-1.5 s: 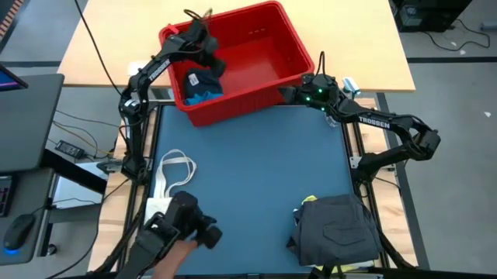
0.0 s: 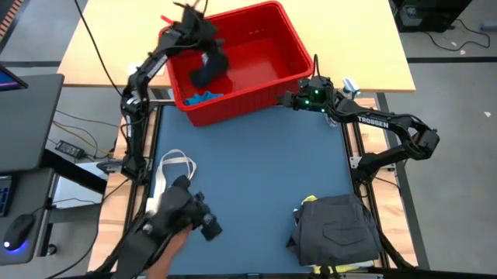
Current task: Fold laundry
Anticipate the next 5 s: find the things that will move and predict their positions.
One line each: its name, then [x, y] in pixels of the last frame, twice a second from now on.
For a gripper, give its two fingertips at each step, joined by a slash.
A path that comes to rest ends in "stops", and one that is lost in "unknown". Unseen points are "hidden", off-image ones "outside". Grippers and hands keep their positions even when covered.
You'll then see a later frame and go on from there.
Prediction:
navy garment: [208, 70] [228, 107] [248, 145] [262, 170] [259, 185] [260, 179] [261, 167] [262, 154] [261, 149] [260, 153] [260, 154]
robot's left gripper: [218, 45]/[218, 45] [225, 35]/[225, 35] [258, 123]/[258, 123] [249, 162]/[250, 164] [234, 166]/[238, 172] [229, 163]/[233, 170] [227, 163]/[229, 165] [234, 142]/[234, 142] [238, 132]/[238, 133] [250, 137]/[250, 138] [247, 138]/[251, 144]
robot's right gripper: [274, 98]/[277, 99] [271, 104]/[274, 104] [269, 113]/[272, 112] [275, 129]/[279, 127] [277, 162]/[281, 159] [274, 184]/[278, 180] [268, 176]/[270, 175] [285, 139]/[285, 139] [271, 136]/[271, 135] [253, 139]/[253, 139] [253, 135]/[253, 135]

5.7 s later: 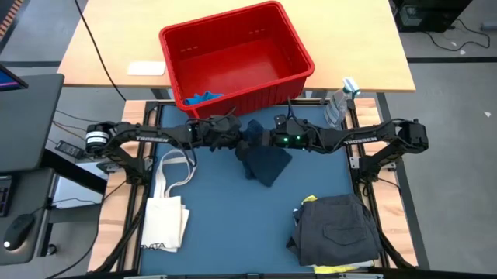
navy garment: [262, 156] [261, 153] [258, 156] [256, 153] [254, 140] [251, 158] [248, 181] [250, 186] [251, 183] stops
robot's left gripper: [251, 136]/[258, 144] [253, 133]/[253, 134] [251, 147]/[250, 148] [249, 150]/[248, 152] [246, 127]/[246, 129] [240, 149]/[240, 151] [240, 202]/[239, 204] [241, 180]/[241, 181] [232, 170]/[237, 176] [227, 166]/[234, 174] [230, 173]/[237, 178]
robot's right gripper: [251, 137]/[251, 137] [253, 141]/[255, 141] [266, 141]/[268, 135] [256, 146]/[256, 143] [256, 127]/[256, 126] [255, 154]/[255, 153] [255, 205]/[255, 205] [254, 185]/[255, 184] [258, 178]/[263, 176] [268, 176]/[277, 172] [266, 176]/[278, 176]

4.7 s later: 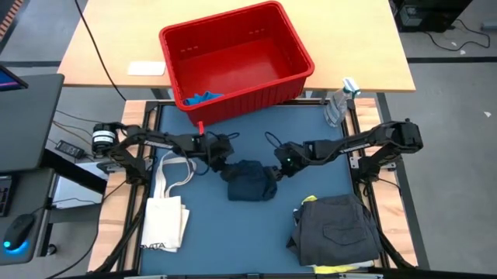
navy garment: [251, 181] [252, 181] [250, 182] [249, 185] [298, 204] [324, 223] [334, 240] stops
robot's left gripper: [229, 171]/[236, 177] [231, 174]/[239, 178] [232, 173]/[240, 177] [233, 175]/[240, 179] [255, 171]/[255, 175] [273, 172]/[275, 180] [279, 174]/[282, 181] [279, 171]/[283, 177] [267, 139]/[272, 146] [239, 89]/[246, 96] [234, 120]/[237, 127]
robot's right gripper: [267, 179]/[277, 175] [263, 176]/[274, 176] [252, 179]/[260, 178] [254, 180]/[255, 180] [296, 189]/[296, 189] [334, 225]/[334, 225] [342, 237]/[342, 236] [352, 232]/[354, 228] [344, 208]/[343, 205] [320, 153]/[322, 150] [293, 116]/[297, 112]

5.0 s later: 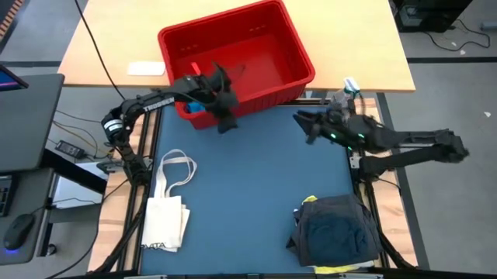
bright blue cloth: [202, 104] [201, 108] [203, 113] [203, 118] [203, 118] [203, 118] [204, 117] [214, 107] [233, 120] [221, 184] [229, 193]
red plastic bin: [236, 62] [237, 69] [241, 79] [245, 90] [245, 90] [245, 90] [245, 90] [245, 90] [245, 90] [245, 90] [247, 83]
robot's left gripper: [234, 120]/[237, 127] [215, 130]/[216, 135] [213, 104]/[215, 108] [211, 101]/[214, 106] [204, 111]/[210, 118] [204, 105]/[209, 113] [204, 114]/[206, 118] [215, 83]/[215, 84] [219, 91]/[219, 92] [214, 172]/[214, 172] [223, 176]/[223, 176]
robot's right gripper: [293, 116]/[297, 112] [261, 91]/[267, 87] [259, 117]/[263, 114] [257, 122]/[261, 120] [257, 122]/[260, 119] [258, 117]/[262, 114] [258, 118]/[262, 115] [258, 115]/[262, 113] [260, 110]/[263, 107] [272, 151]/[273, 148] [261, 150]/[263, 147]

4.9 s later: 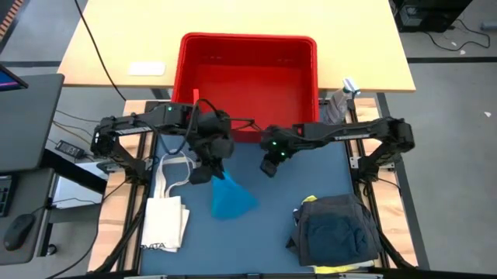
bright blue cloth: [230, 198] [227, 177] [225, 152] [222, 126] [220, 101] [239, 160] [249, 196] [248, 195] [248, 196] [249, 194] [256, 153]
red plastic bin: [246, 88] [251, 60] [251, 55] [250, 53] stops
robot's left gripper: [223, 178]/[223, 179] [223, 149]/[223, 150] [206, 94]/[206, 95] [194, 67]/[195, 67] [218, 93]/[218, 94] [244, 172]/[244, 175] [252, 174]/[254, 181] [228, 156]/[230, 161] [213, 167]/[216, 171] [218, 161]/[221, 165] [234, 151]/[234, 157]
robot's right gripper: [262, 161]/[265, 157] [256, 98]/[258, 97] [241, 110]/[242, 109] [253, 99]/[255, 98] [269, 117]/[271, 115] [278, 162]/[280, 158] [258, 185]/[260, 176] [240, 173]/[245, 166] [233, 182]/[237, 177] [241, 171]/[241, 171] [261, 141]/[261, 140]

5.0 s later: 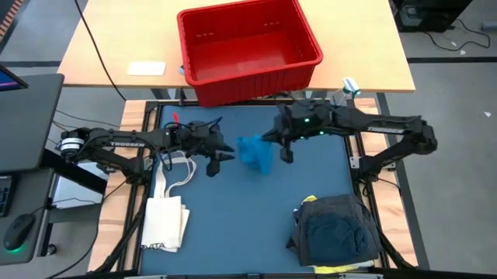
bright blue cloth: [256, 153] [266, 153] [260, 144] [257, 138] [244, 153] [245, 163] stops
robot's left gripper: [234, 151]/[234, 157] [241, 129]/[242, 142] [248, 134]/[247, 142] [237, 131]/[237, 132] [244, 144]/[244, 145] [242, 157]/[243, 158] [234, 167]/[235, 167] [237, 156]/[242, 156] [236, 152]/[242, 153] [236, 151]/[242, 152] [210, 166]/[215, 170]
robot's right gripper: [261, 141]/[261, 140] [270, 130]/[270, 130] [267, 124]/[267, 123] [279, 113]/[279, 112] [254, 145]/[254, 144] [253, 150]/[254, 149] [250, 157]/[251, 156] [240, 165]/[244, 159] [245, 157]/[252, 151] [250, 159]/[254, 155] [256, 140]/[260, 137]

